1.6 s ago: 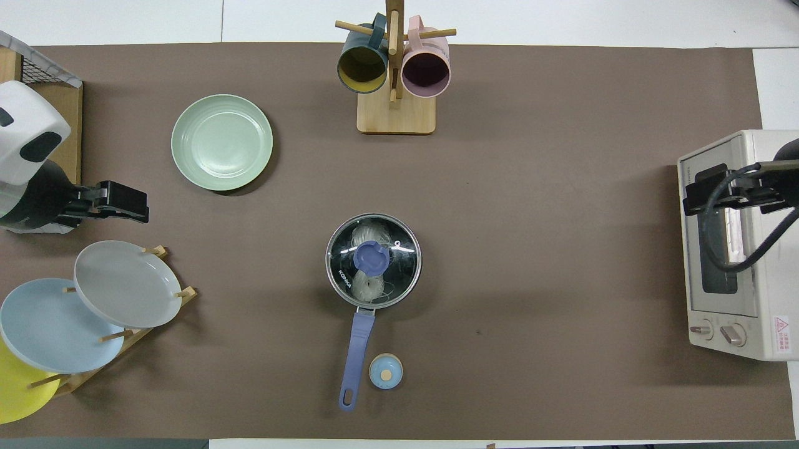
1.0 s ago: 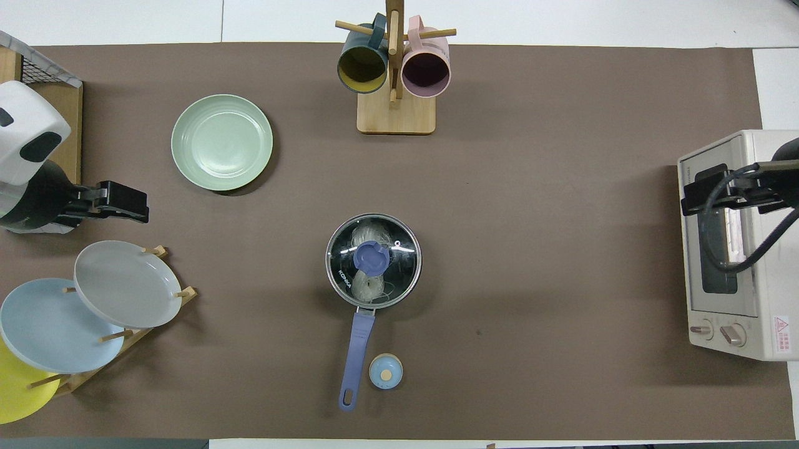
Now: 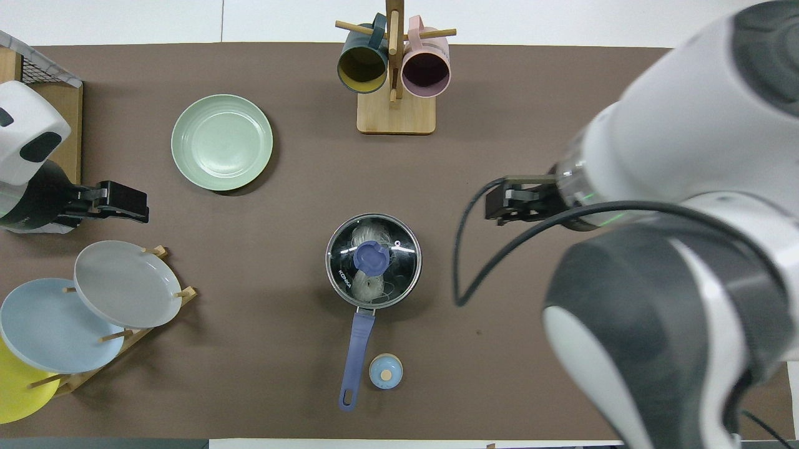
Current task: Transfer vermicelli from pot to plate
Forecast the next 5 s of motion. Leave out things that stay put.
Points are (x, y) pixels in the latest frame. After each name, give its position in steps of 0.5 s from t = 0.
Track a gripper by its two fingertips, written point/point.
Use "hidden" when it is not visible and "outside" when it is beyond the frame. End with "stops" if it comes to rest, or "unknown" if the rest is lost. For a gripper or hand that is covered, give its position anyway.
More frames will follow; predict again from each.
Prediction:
glass lid with blue knob: (373, 261) hidden hidden (373, 261) (373, 260) (373, 258) (373, 252) (401, 232) (506, 188) (569, 205) (569, 227)
robot's left gripper: (140, 213)/(72, 218) (140, 213)/(72, 218) (140, 213)/(72, 218) (140, 213)/(72, 218) (139, 213)/(72, 218) (139, 213)/(72, 218) (139, 213)/(72, 218) (140, 212)/(72, 217) (214, 221)/(147, 223) (358, 262)/(302, 262) (401, 270)/(354, 271)
robot's right gripper: (498, 231)/(433, 227) (402, 245)/(346, 239) (401, 267)/(350, 264) (403, 265)/(352, 263) (404, 260)/(355, 260) (399, 257)/(355, 257) (393, 256)/(358, 256) (415, 228)/(379, 230) (537, 174)/(502, 181) (593, 193)/(561, 201) (591, 220)/(560, 227)

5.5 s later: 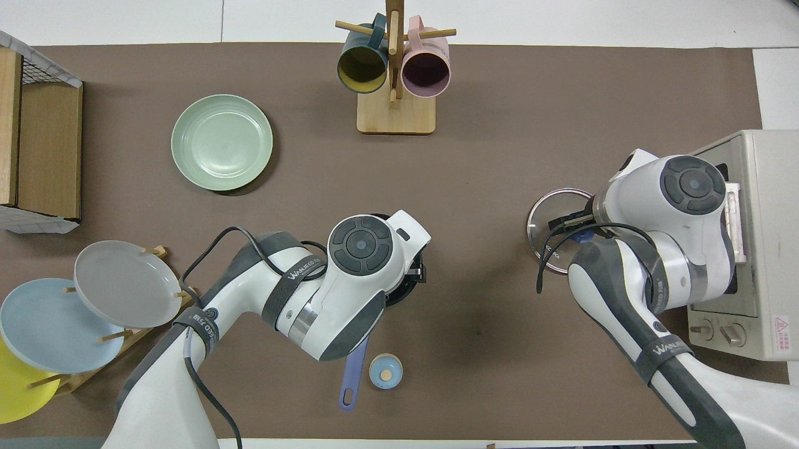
white vermicelli bundle: hidden hidden hidden (346, 237) (246, 171) (214, 138) (220, 145) stops
robot's left gripper: (405, 275)/(360, 276) (403, 273)/(360, 272) (380, 267)/(372, 266) (340, 237)/(334, 237) (224, 168)/(217, 169) (206, 137)/(201, 138) (210, 142)/(205, 142) (216, 137)/(190, 136) (185, 135)/(131, 134) (135, 180)/(68, 178) (122, 220)/(52, 220)
robot's right gripper: (611, 216)/(565, 226) (705, 195)/(640, 205) (761, 205)/(689, 211) (768, 207)/(697, 210) (771, 206)/(701, 210) (777, 204)/(706, 208) (771, 201)/(700, 206) stops

